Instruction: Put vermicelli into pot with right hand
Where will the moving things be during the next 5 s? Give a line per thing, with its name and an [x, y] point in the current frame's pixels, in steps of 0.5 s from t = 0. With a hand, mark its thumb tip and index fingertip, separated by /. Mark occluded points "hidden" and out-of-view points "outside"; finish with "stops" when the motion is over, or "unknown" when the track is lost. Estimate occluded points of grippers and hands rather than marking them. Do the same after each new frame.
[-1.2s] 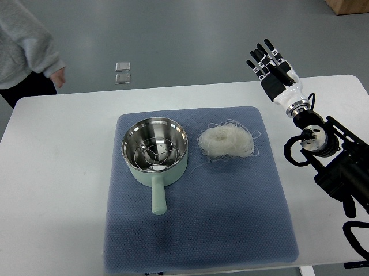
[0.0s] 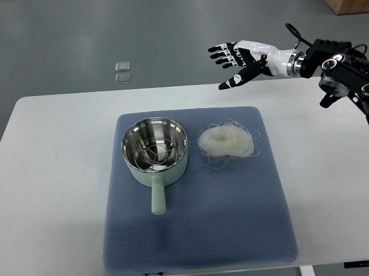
white vermicelli bundle: [227, 141] [227, 141] [227, 141] [227, 135] [227, 119] [227, 103] [223, 68] [187, 46] [139, 93] [138, 132] [146, 144]
right robot hand: [219, 87]/[209, 50] [242, 109]/[213, 82] [241, 132]/[214, 106] [234, 139]/[211, 113] [231, 123]/[211, 99] [227, 107]/[212, 85] [221, 74]/[205, 51] [185, 54]/[165, 27] [137, 99]/[118, 73] [138, 134]/[117, 109] [152, 140]/[122, 112]

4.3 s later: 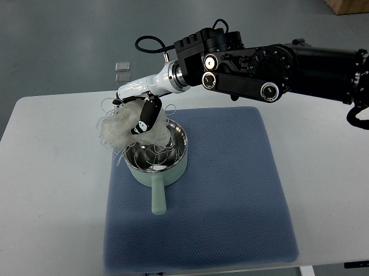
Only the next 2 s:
white vermicelli bundle: [134, 127] [142, 139] [150, 151] stops
right robot hand: [132, 132]/[115, 108] [146, 137]/[120, 111] [161, 143]/[126, 114] [171, 68]/[156, 24] [243, 47]/[238, 13]

